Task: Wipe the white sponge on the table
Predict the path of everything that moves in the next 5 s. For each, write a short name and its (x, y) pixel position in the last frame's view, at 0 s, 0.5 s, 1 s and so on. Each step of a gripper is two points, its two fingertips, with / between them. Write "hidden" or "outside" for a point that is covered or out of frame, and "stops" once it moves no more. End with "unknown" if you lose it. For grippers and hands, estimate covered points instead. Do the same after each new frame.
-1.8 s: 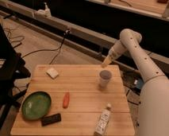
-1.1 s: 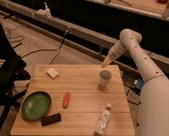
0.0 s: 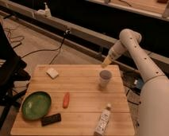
white sponge: (53, 73) (53, 73) (53, 73) (53, 73) (53, 73) (53, 73) (53, 73) (52, 73) (54, 70) (53, 69) (56, 71)
robot's right gripper: (103, 68)/(108, 60) (99, 66)/(103, 56) (86, 69)/(88, 57) (72, 73)/(73, 61) (73, 73)/(74, 61) (67, 74)/(68, 62) (58, 74)/(60, 63) (52, 79)/(54, 68) (53, 78)/(56, 69) (56, 70)/(56, 68) (60, 72)/(60, 71)

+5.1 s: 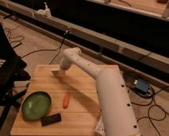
white sponge: (57, 72) (62, 75) (62, 72) (53, 72) (54, 75) (59, 75) (64, 74) (55, 76) (56, 80) (65, 76) (59, 74)
robot's right gripper: (61, 73)/(61, 72) (66, 75)/(66, 75) (67, 71)/(67, 71) (56, 73)/(57, 73) (57, 75)/(57, 75) (69, 78)/(70, 77) (70, 75)/(70, 74) (58, 77)/(58, 76) (57, 81)/(57, 80) (70, 77)/(71, 76) (63, 74)/(63, 73)

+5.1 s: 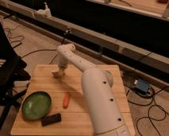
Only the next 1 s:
white sponge: (57, 74) (61, 76) (65, 78)
robot's right gripper: (61, 75)/(61, 74) (56, 79)/(56, 78) (68, 79)/(68, 78)

